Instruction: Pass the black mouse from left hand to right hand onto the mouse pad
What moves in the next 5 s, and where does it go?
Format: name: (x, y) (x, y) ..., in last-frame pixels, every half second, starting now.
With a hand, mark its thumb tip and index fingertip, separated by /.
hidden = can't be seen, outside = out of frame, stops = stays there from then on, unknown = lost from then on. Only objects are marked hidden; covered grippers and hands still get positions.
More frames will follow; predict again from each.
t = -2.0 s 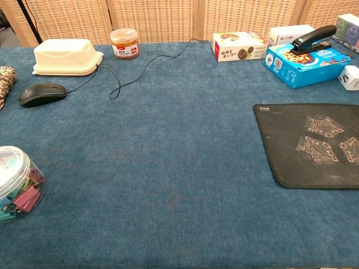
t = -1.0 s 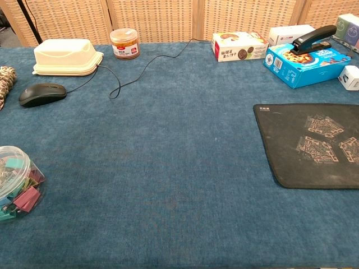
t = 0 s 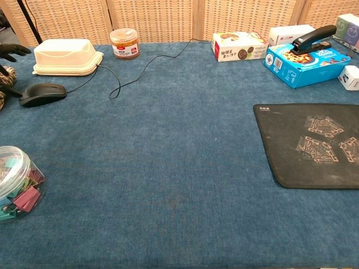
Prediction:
black wired mouse: (43, 95) (43, 95) (44, 96) (52, 96) (90, 91) (146, 110) (187, 133) (196, 141) stops
left robot hand: (21, 95)/(30, 52) (36, 105)/(47, 77) (43, 105)/(52, 84) (53, 103)/(60, 84) (89, 102)/(101, 79) (144, 123)/(159, 97) (185, 147)/(201, 120) (195, 148)/(218, 98) (123, 99)/(148, 32) outside outside

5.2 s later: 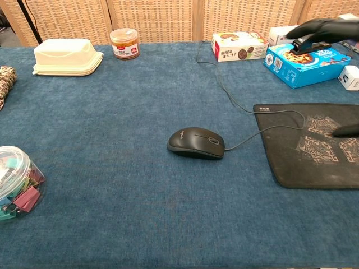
black wired mouse: (196, 143) (196, 143) (196, 143) (196, 143) (196, 143) (202, 135) (227, 122) (271, 122) (322, 107) (338, 118) (343, 130)
right robot hand: (333, 133)/(287, 36) (238, 160)/(208, 83) (190, 171)/(170, 111) (191, 165)/(176, 118) (191, 163)/(180, 128) (196, 152)/(184, 122) (229, 141)/(204, 116) (281, 138)/(245, 123) (334, 121)/(295, 109) (352, 131)/(313, 119) (358, 143)/(321, 130)

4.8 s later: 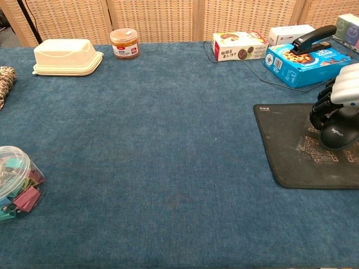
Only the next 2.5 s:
black wired mouse: (342, 128) (344, 132) (321, 123) stops
right robot hand: (358, 141)/(319, 129) (358, 145)/(323, 132) (338, 124)/(303, 125) (348, 119)/(310, 113) (358, 104)/(328, 72) outside

